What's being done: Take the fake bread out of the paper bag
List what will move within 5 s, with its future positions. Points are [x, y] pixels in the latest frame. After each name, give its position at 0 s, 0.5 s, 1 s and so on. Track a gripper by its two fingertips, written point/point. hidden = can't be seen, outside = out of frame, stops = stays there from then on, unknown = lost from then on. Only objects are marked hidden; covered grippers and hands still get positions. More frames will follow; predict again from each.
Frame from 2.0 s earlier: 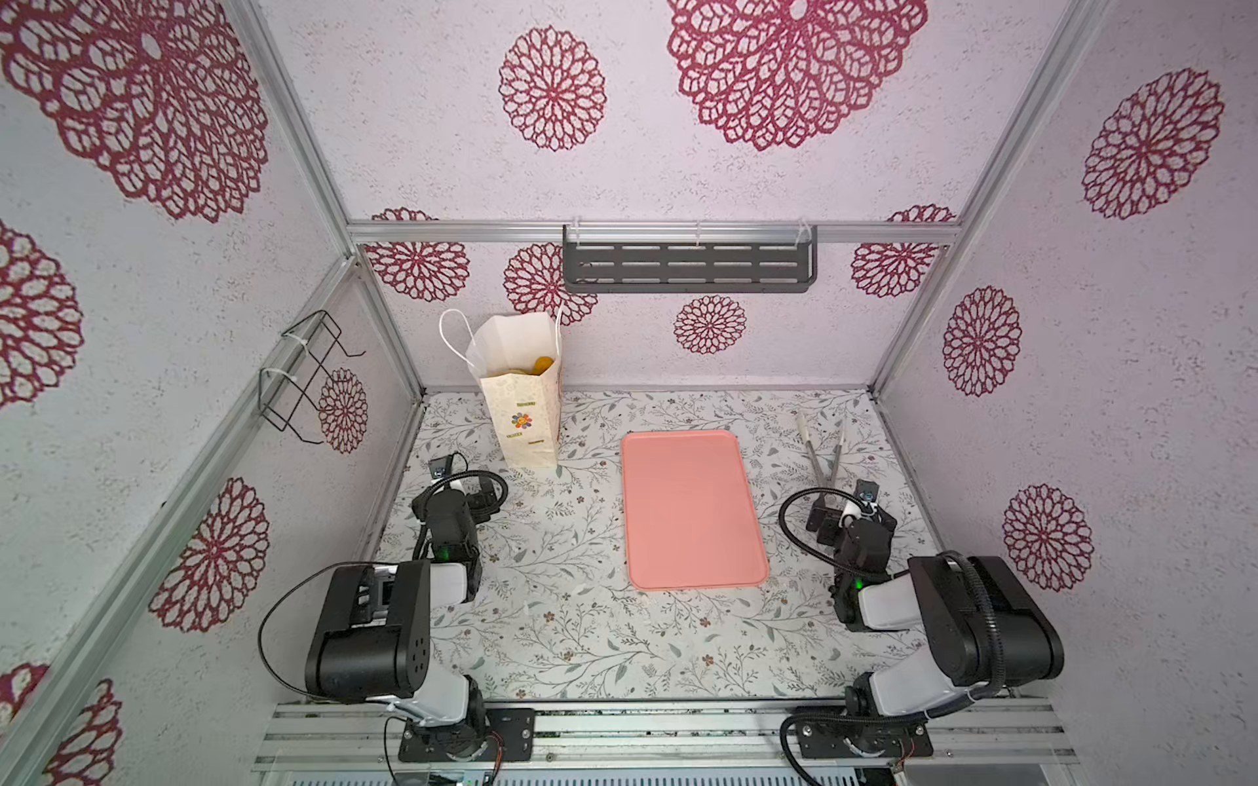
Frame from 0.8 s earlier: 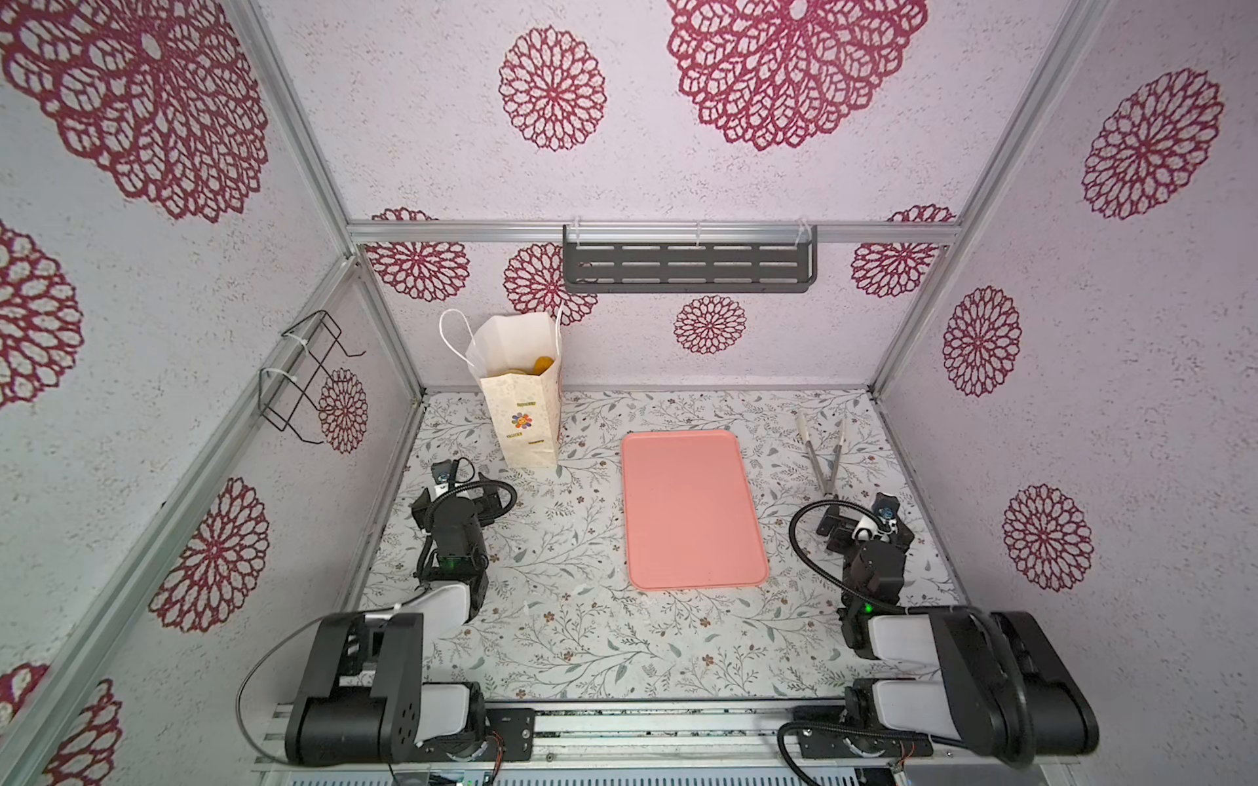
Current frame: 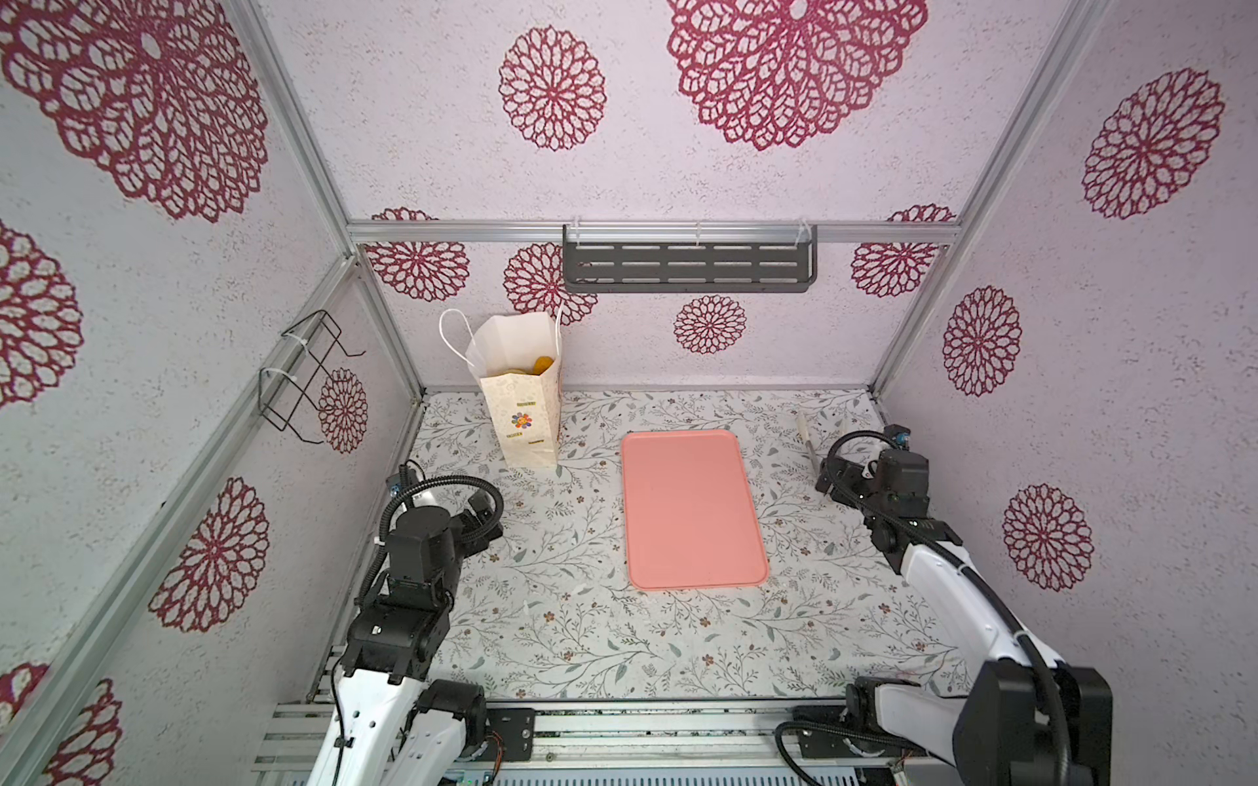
metal tongs with white tips: [822, 454] [822, 454] [822, 454] [822, 454] [822, 454] [822, 454] [822, 458] [824, 460] [818, 468] [810, 470] [810, 477]
robot's left gripper: [430, 517]/[484, 493] [462, 535]/[514, 521] [467, 535]/[519, 522] [464, 535]/[516, 522] [464, 536]/[515, 522] [463, 536]/[515, 522] [462, 537]/[515, 522] [462, 537]/[514, 523] [462, 537]/[514, 524] [461, 536]/[514, 523] [446, 437]/[510, 431]
robot's right gripper: [825, 463]/[873, 480] [821, 463]/[865, 476] [816, 462]/[854, 469] [815, 466]/[847, 468] [811, 473]/[837, 474] [813, 471]/[827, 471] [819, 477]/[828, 477] [816, 477]/[831, 480] [811, 481]/[831, 485] [811, 480]/[831, 486] [812, 492]/[834, 499]

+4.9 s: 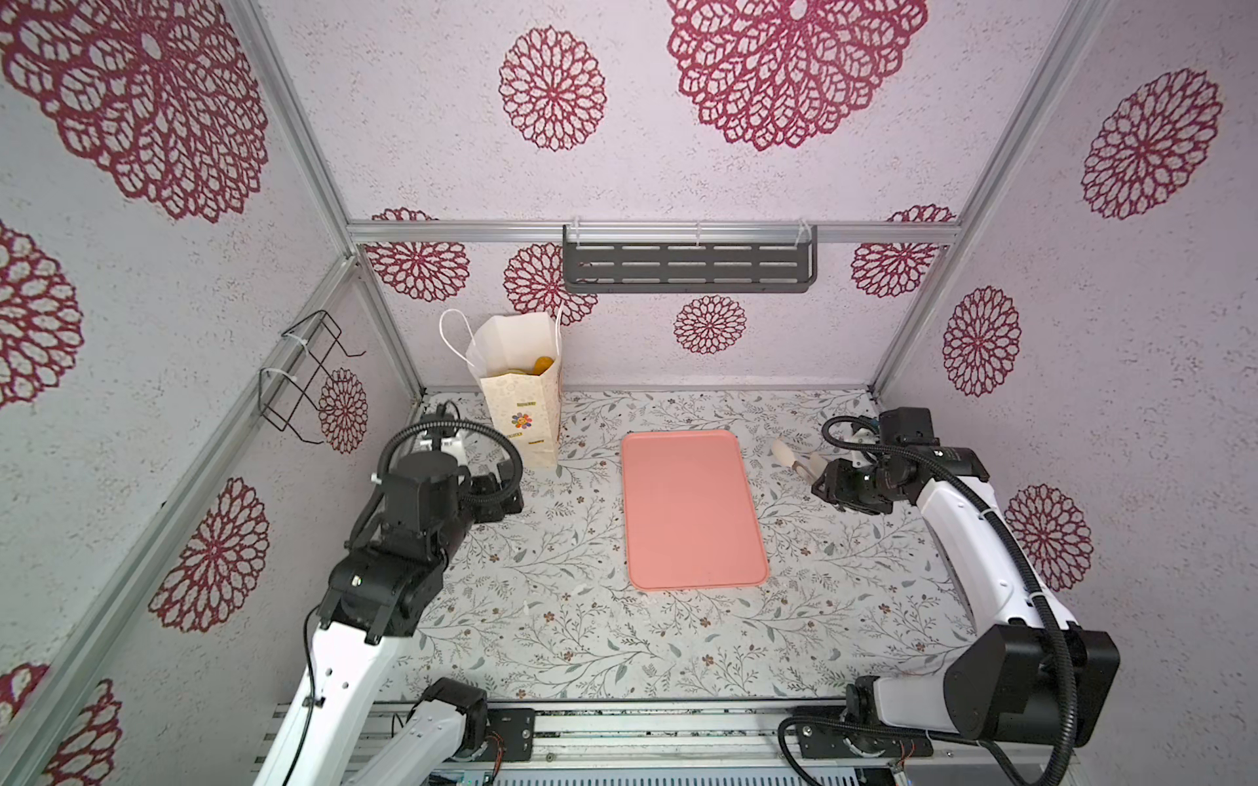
white paper bag: [521, 391] [521, 391] [521, 391] [521, 391] [522, 391] [524, 402] [537, 472] [535, 512] [519, 515] stops
metal tongs with white tips: [812, 474] [805, 490] [800, 497] [799, 499] [800, 501] [802, 503] [797, 507] stops
round orange-brown bun: hidden hidden hidden hidden hidden hidden [554, 517] [543, 523] [525, 521] stops
robot's left gripper: [455, 471]/[516, 464] [404, 377]/[463, 361] [431, 388]/[479, 366] [457, 379]/[486, 360] [478, 364]/[482, 360] [485, 363]/[486, 363] [502, 438]/[504, 437] [478, 482]/[503, 470] [448, 499]/[483, 486] [395, 496]/[454, 479] [423, 501]/[470, 485]
robot's right gripper: [813, 490]/[835, 496] [804, 512]/[824, 520] [799, 521]/[818, 529] [800, 523]/[819, 531] [802, 528]/[821, 536] [804, 528]/[823, 536] [804, 535]/[822, 543] [800, 539]/[817, 547] stops

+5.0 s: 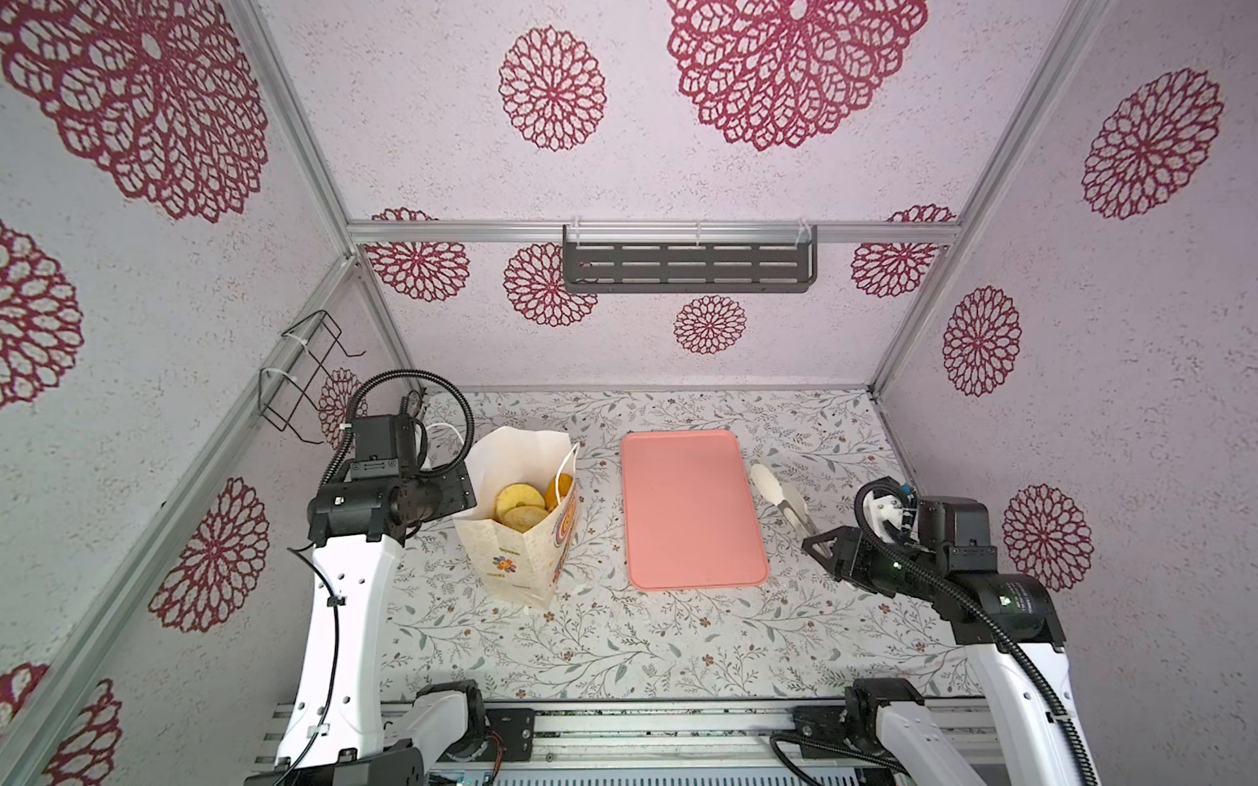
white paper bag: [519, 515] [519, 515] [519, 515] [519, 515] [501, 503] [531, 502] [552, 509] [557, 518] stops
metal tongs with white tips: [792, 515] [792, 515] [792, 515] [792, 515] [792, 511] [757, 528] [708, 546] [654, 544] [613, 533] [623, 544] [617, 542]
round orange-brown bun: [525, 521] [525, 521] [525, 521] [525, 521] [509, 515] [525, 512] [537, 523] [542, 533] [544, 542] hidden hidden
robot's left gripper: [423, 501]/[470, 485] [445, 483]/[477, 471] [455, 477]/[475, 469] [466, 478]/[469, 477] [451, 457]/[452, 457] [498, 437]/[499, 437] [536, 470]/[537, 471] [544, 485]/[545, 485] [550, 490]/[551, 491] [576, 504]/[578, 504] [574, 504]/[576, 504]
robot's right gripper: [803, 545]/[820, 554] [803, 544]/[819, 553] [802, 544]/[818, 553] [802, 545]/[819, 553] [802, 541]/[818, 549] [784, 552]/[799, 557] [729, 575]/[744, 574] [651, 580]/[666, 578] [623, 551]/[638, 553] [635, 567]/[649, 570] [630, 560]/[643, 564]

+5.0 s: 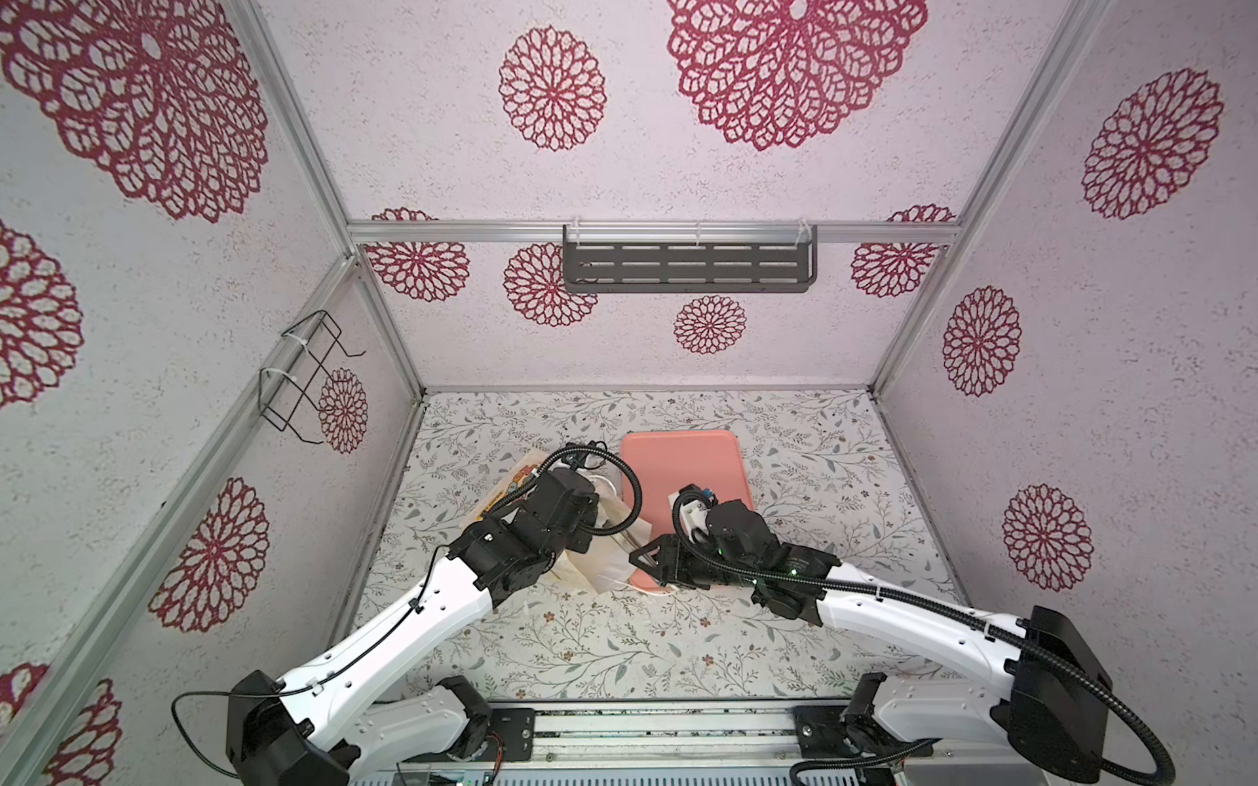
metal tongs with white tips: [617, 542] [616, 544] [611, 544] [605, 544] [609, 546] [629, 556] [668, 560] [711, 531] [735, 494] [724, 480] [721, 493]
yellow ridged bread: hidden hidden hidden hidden [584, 511] [590, 517] [623, 517] [665, 478] [712, 455] [701, 439] [696, 454]
robot's right gripper: [630, 560]/[643, 564] [633, 572]/[648, 576] [622, 563]/[640, 562] [619, 566]/[638, 560] [620, 562]/[634, 557] [648, 581]/[660, 576] [695, 593]/[707, 587] [730, 570]/[743, 564] [751, 518]/[766, 515] [728, 494]/[742, 490] [726, 505]/[738, 501]

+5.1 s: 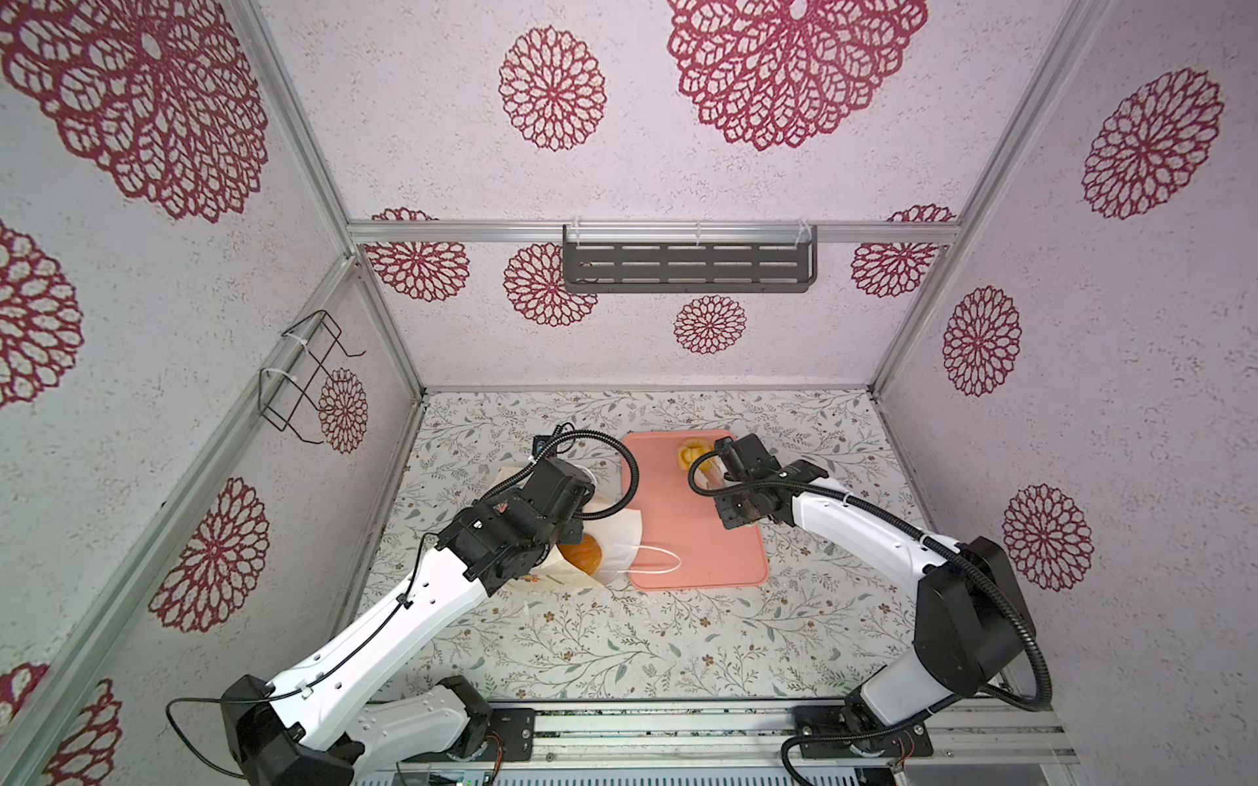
white paper bag: [562, 523] [562, 523] [562, 523] [562, 523] [562, 523] [562, 523] [562, 523] [562, 526] [563, 534] [565, 547] [566, 550]
metal tongs with white tips: [721, 497] [723, 527] [723, 525] [723, 525] [723, 525] [723, 525] [726, 533] [716, 536] [693, 548] [660, 586] [634, 602]
round orange-brown bun: [580, 554] [580, 554] [580, 554] [580, 554] [580, 554] [580, 554] [580, 554] [580, 555] [579, 563] [577, 575] [576, 580]
robot's right gripper: [726, 509]/[739, 504] [723, 523]/[749, 514] [725, 547]/[754, 539] [722, 563]/[755, 554] [720, 563]/[755, 554] [723, 558]/[743, 552] [733, 542]/[752, 538] [725, 557]/[744, 556] [717, 585]/[729, 582] [684, 618]/[693, 615] [660, 628]/[673, 623]

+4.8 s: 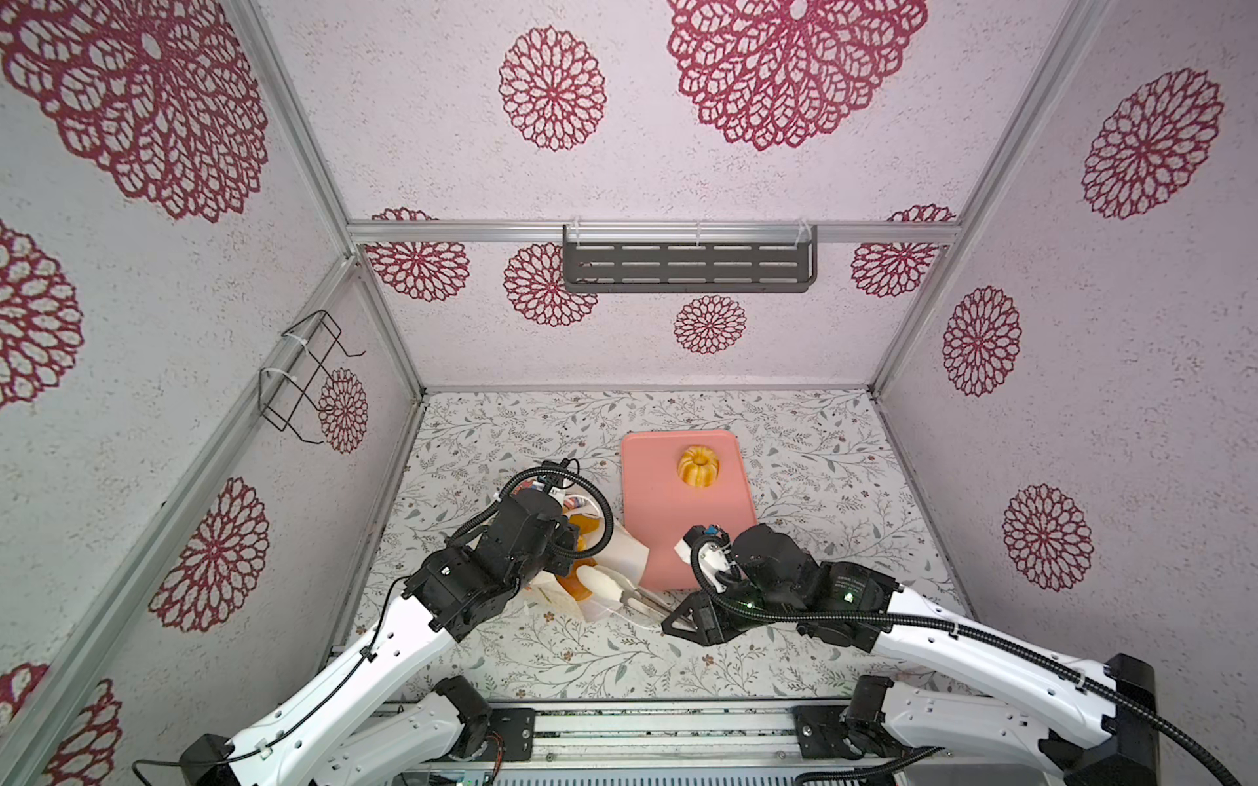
metal tongs with white tips: [639, 603] [627, 601] [621, 593] [619, 588] [639, 584] [703, 558] [740, 542] [738, 542] [734, 542] [724, 547] [686, 563]
round orange-brown bun: [576, 580] [576, 580] [576, 580] [576, 580] [584, 570] [654, 528] [700, 505] stops
robot's left gripper: [564, 522]/[565, 523] [565, 524]/[567, 525] [567, 527]/[569, 527] [570, 528]/[571, 529] [566, 519]/[567, 519] [544, 504]/[546, 504] [537, 509]/[538, 509] [535, 512]/[537, 512] [537, 515]/[538, 515] stops
robot's right gripper: [664, 629]/[675, 624] [657, 625]/[673, 617] [651, 613]/[668, 605] [648, 609]/[656, 605] [666, 606]/[675, 601] [721, 591]/[730, 587] [752, 574]/[763, 574] [743, 567]/[754, 567] stops

